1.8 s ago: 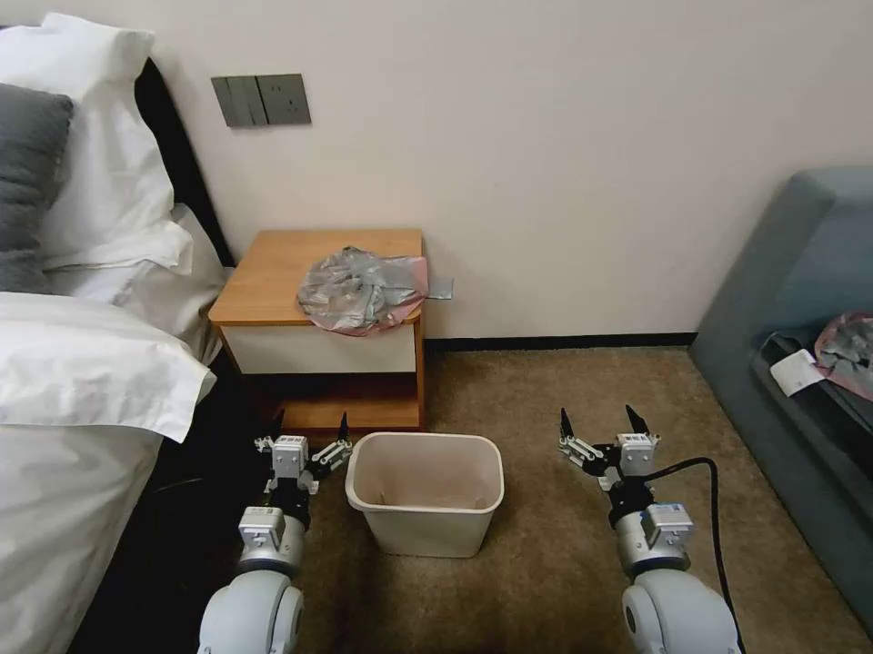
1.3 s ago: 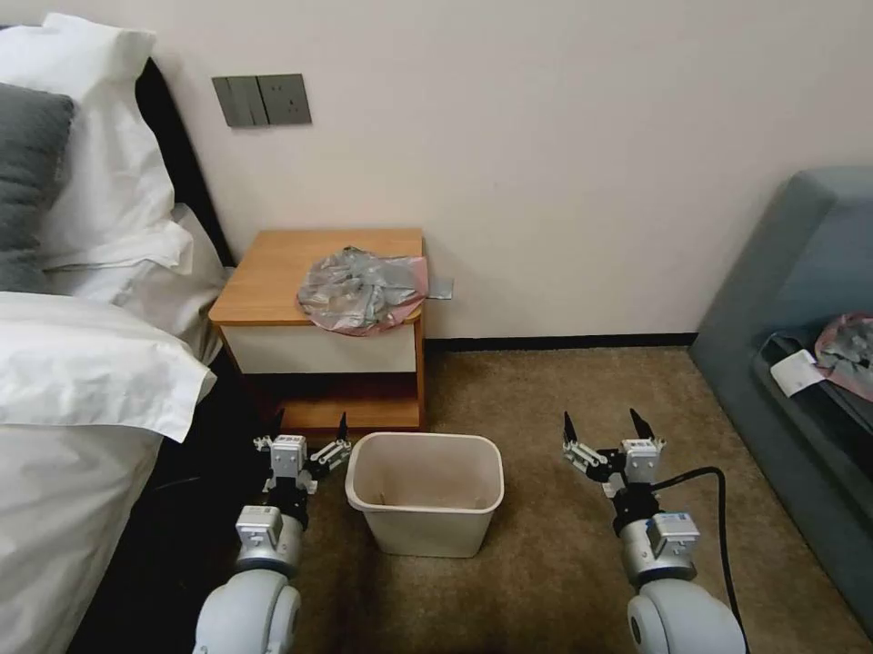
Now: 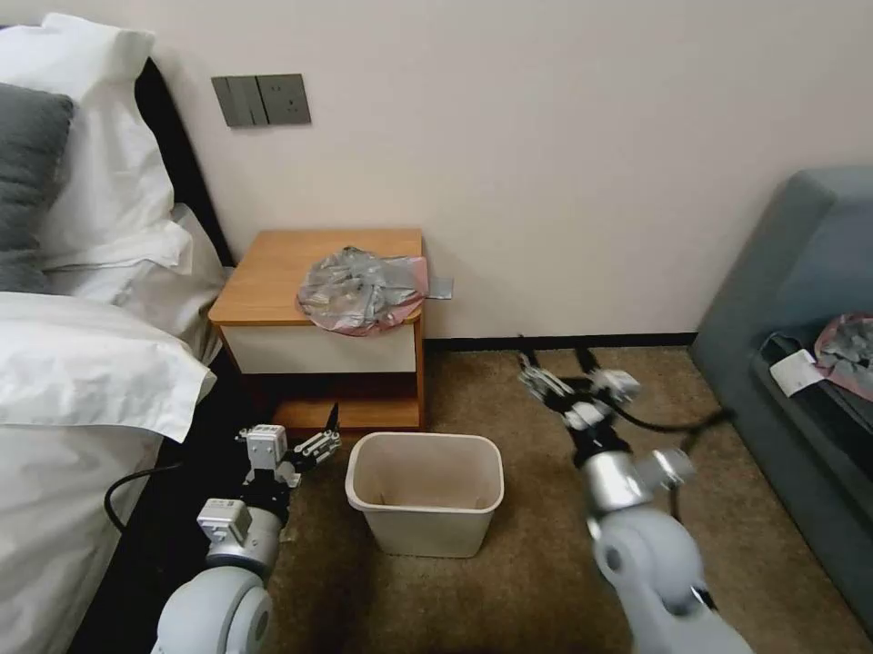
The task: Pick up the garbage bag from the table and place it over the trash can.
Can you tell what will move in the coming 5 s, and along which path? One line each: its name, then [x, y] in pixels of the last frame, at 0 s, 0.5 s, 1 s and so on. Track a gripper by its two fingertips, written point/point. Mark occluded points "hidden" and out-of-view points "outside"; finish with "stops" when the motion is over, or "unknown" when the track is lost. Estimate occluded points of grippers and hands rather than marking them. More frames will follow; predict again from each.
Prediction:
grey and pink garbage bag: [364, 290] [364, 290] [364, 290] [364, 290] [364, 290] [370, 298] [379, 341] [379, 416] [381, 475] stops
robot's left gripper: [275, 402]/[337, 403] [274, 409]/[335, 409] [280, 411]/[340, 411] [277, 410]/[337, 410] [278, 409]/[338, 410] [278, 409]/[338, 410] [263, 395]/[319, 383] [243, 366]/[300, 351] [255, 380]/[312, 366] [259, 383]/[315, 370] [268, 395]/[324, 385]
robot's right gripper: [601, 357]/[544, 354] [514, 304]/[465, 330] [477, 268]/[443, 308] [453, 273]/[431, 306] [444, 285]/[439, 294] [448, 285]/[448, 286] [470, 325]/[470, 325] [464, 395]/[464, 395] [469, 454]/[469, 454] [472, 437]/[464, 448] [501, 428]/[473, 467]

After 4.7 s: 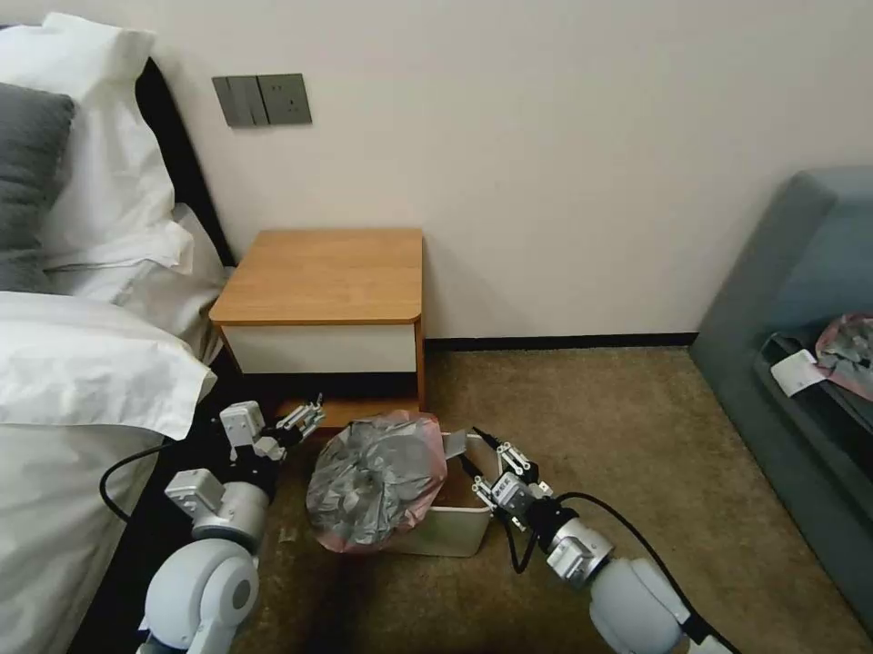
grey and pink garbage bag: [378, 480] [383, 480] [385, 480] [385, 480] [389, 480] [389, 480] [391, 480] [398, 480] [390, 475] [385, 467] [370, 424]
beige trash can: [423, 492] [424, 493] [424, 493] [424, 493] [424, 493] [424, 493] [424, 493] [424, 493] [422, 493] [416, 482] [409, 418]
robot's left gripper: [264, 391]/[321, 380] [271, 393]/[326, 383] [322, 458]/[374, 457] [319, 467]/[370, 458] [318, 456]/[369, 449] [310, 455]/[362, 451] [324, 452]/[369, 451] [344, 461]/[375, 460] [356, 463]/[363, 463] [349, 457]/[355, 457] [329, 399]/[335, 399]
robot's right gripper: [477, 432]/[460, 454] [530, 421]/[493, 469] [558, 403]/[509, 445] [556, 413]/[506, 454] [555, 419]/[505, 460] [558, 420]/[508, 461] [558, 424]/[508, 464] [559, 429]/[509, 468] [559, 429]/[508, 469] [557, 419]/[503, 458] [527, 390]/[465, 407]

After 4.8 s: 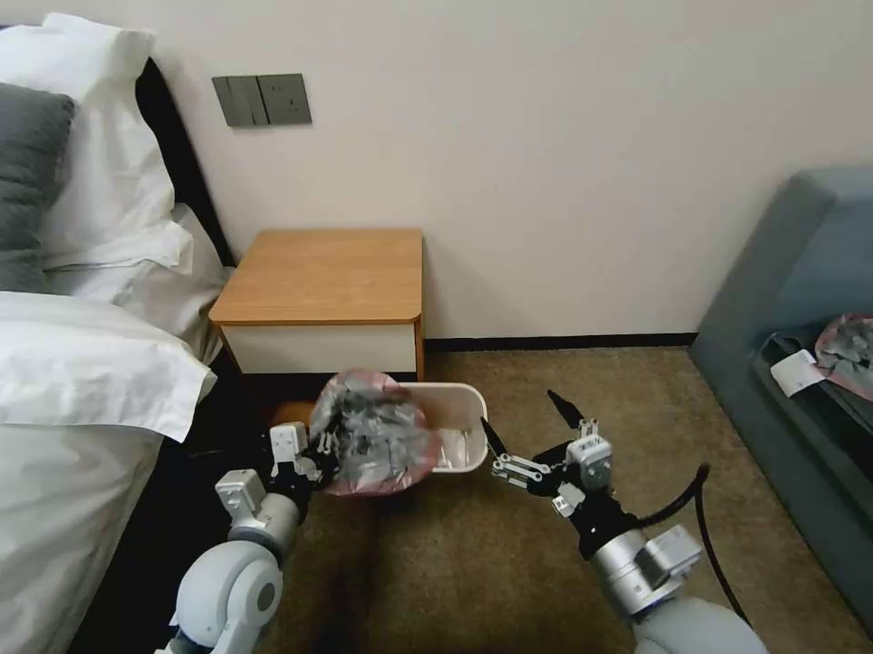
grey and pink garbage bag: [371, 433] [368, 410] [372, 410] [375, 410] [374, 409] [374, 409] [377, 415] [385, 414] [393, 411] [401, 406] [397, 395]
beige trash can: [406, 428] [413, 403] [416, 406] [417, 406] [416, 405] [416, 405] [408, 409] [405, 414] [404, 419] [394, 413] [391, 405]
robot's left gripper: [335, 417]/[340, 417] [329, 384]/[335, 384] [332, 383]/[338, 382] [334, 382]/[340, 381] [334, 381]/[340, 381] [334, 382]/[340, 381] [330, 386]/[336, 386] [327, 395]/[333, 395] [328, 396]/[333, 396] [320, 390]/[325, 390] [320, 387]/[325, 387]
robot's right gripper: [553, 395]/[487, 422] [485, 405]/[430, 412] [452, 393]/[401, 392] [444, 388]/[393, 388] [433, 388]/[399, 388] [419, 387]/[413, 387] [423, 383]/[423, 383] [441, 359]/[441, 359] [474, 340]/[473, 340] [500, 343]/[498, 343] [523, 350]/[490, 356]

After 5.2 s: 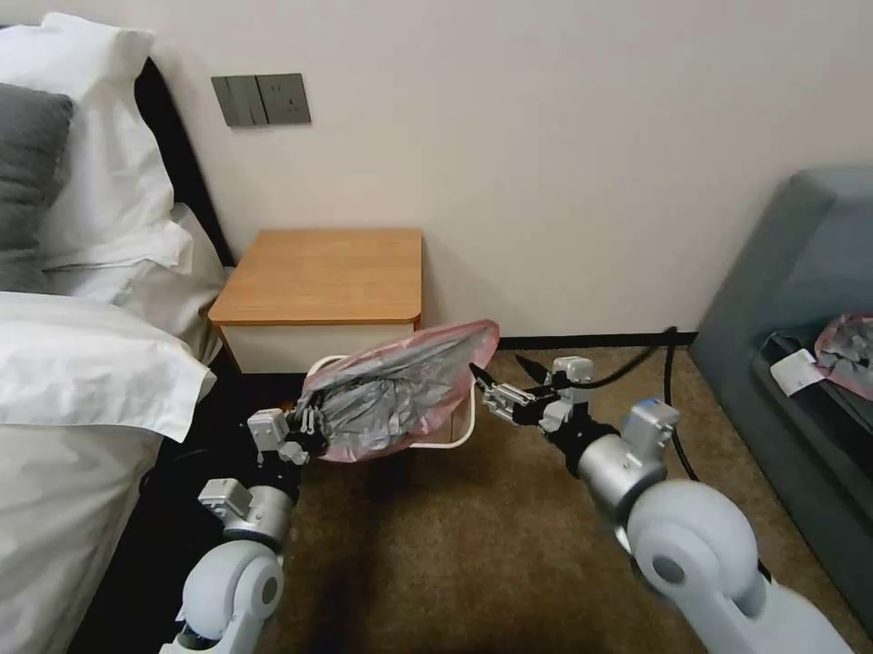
grey and pink garbage bag: [396, 391] [393, 371] [395, 366] [396, 366] [395, 363] [397, 363] [406, 368] [422, 370] [427, 364] [420, 378] [409, 413]
beige trash can: [390, 402] [391, 385] [393, 383] [394, 383] [393, 380] [393, 376] [402, 372] [419, 382] [426, 380] [419, 387] [407, 409]
robot's left gripper: [314, 381]/[320, 381] [312, 371]/[317, 369] [316, 372]/[321, 371] [316, 373]/[321, 371] [317, 372]/[321, 370] [311, 365]/[315, 363] [308, 358]/[313, 356] [333, 362]/[336, 359] [347, 366]/[351, 364] [321, 363]/[326, 361] [329, 374]/[335, 374]
robot's right gripper: [520, 360]/[475, 367] [519, 353]/[472, 338] [503, 331]/[461, 315] [483, 323]/[464, 316] [473, 320]/[472, 320] [479, 331]/[479, 331] [494, 348]/[494, 348] [518, 356]/[518, 356] [532, 352]/[524, 354] [594, 340]/[546, 356] [507, 335]/[462, 389]

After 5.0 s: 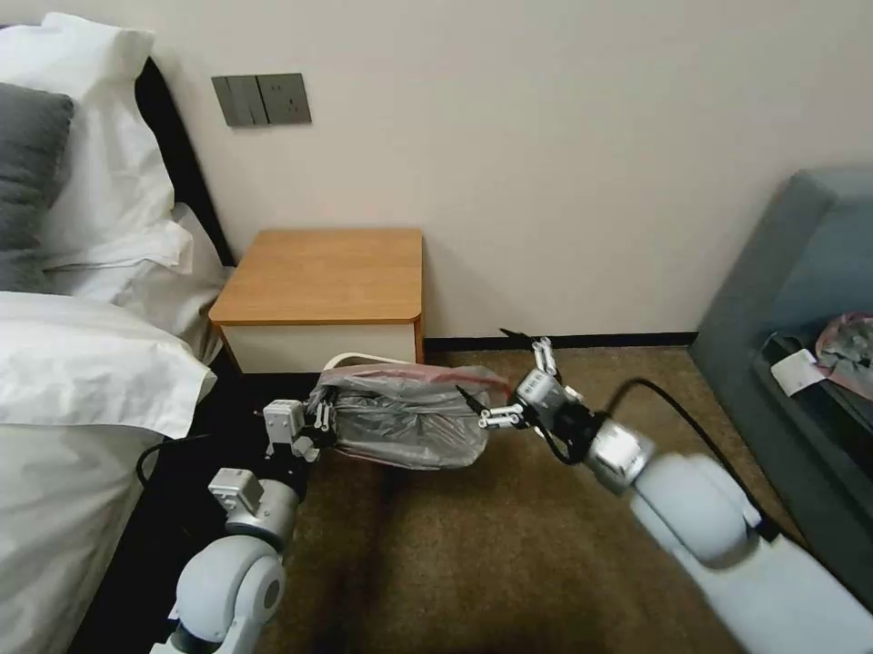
robot's left gripper: [329, 374]/[335, 374] [332, 374]/[337, 374] [332, 373]/[337, 373] [334, 374]/[340, 374] [336, 379]/[342, 379] [339, 373]/[345, 374] [328, 369]/[334, 370] [326, 365]/[333, 366] [330, 362]/[337, 364] stops
robot's right gripper: [506, 335]/[462, 389] [438, 325]/[402, 381] [432, 328]/[400, 383] [425, 307]/[394, 364] [412, 292]/[379, 348] [407, 270]/[376, 326] [418, 260]/[384, 318] [428, 276]/[413, 339] [403, 288]/[389, 350] [392, 282]/[377, 341] [383, 262]/[364, 322]

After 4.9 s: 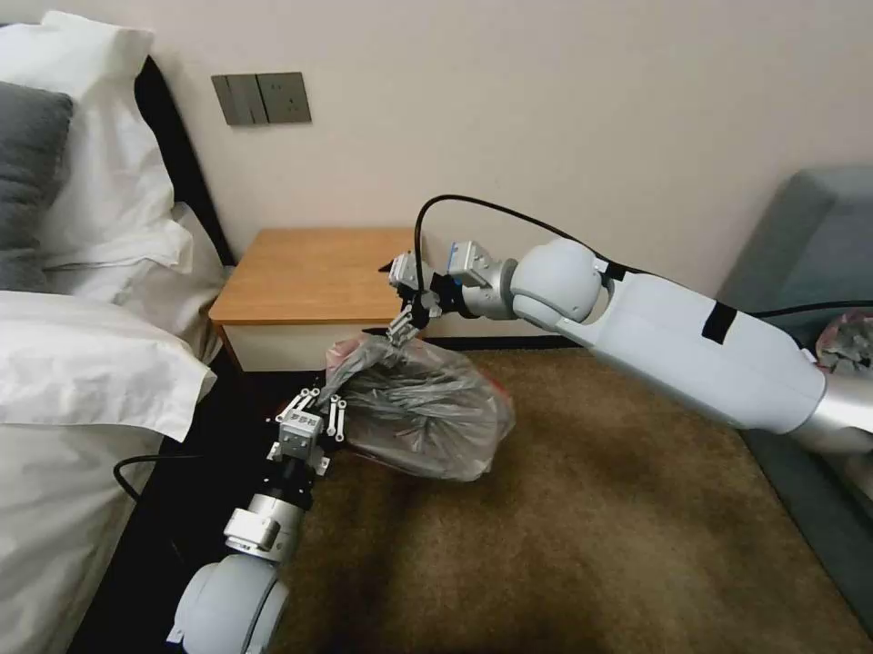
grey and pink garbage bag: [419, 407] [389, 403] [384, 387] [391, 381] [392, 377] [393, 376] [396, 371] [402, 367] [403, 370] [396, 390] [388, 410]
beige trash can: [417, 411] [390, 407] [387, 397] [397, 397] [399, 393] [399, 391] [402, 386] [407, 382] [406, 384] [398, 402] [389, 419]
robot's left gripper: [340, 356]/[347, 359] [313, 375]/[319, 376] [308, 380]/[313, 378] [313, 381]/[318, 379] [314, 376]/[318, 374] [317, 372]/[322, 369] [314, 368]/[319, 365] [317, 369]/[322, 366] [327, 366]/[331, 363] [319, 377]/[323, 374] [310, 393]/[316, 392]
robot's right gripper: [381, 270]/[364, 330] [452, 215]/[409, 276] [515, 332]/[453, 350] [518, 350]/[485, 320] [498, 364]/[473, 333] [493, 352]/[478, 332] [491, 347]/[488, 344] [492, 352]/[492, 352] [503, 376]/[503, 376] [557, 383]/[543, 382] [556, 310]/[523, 324]

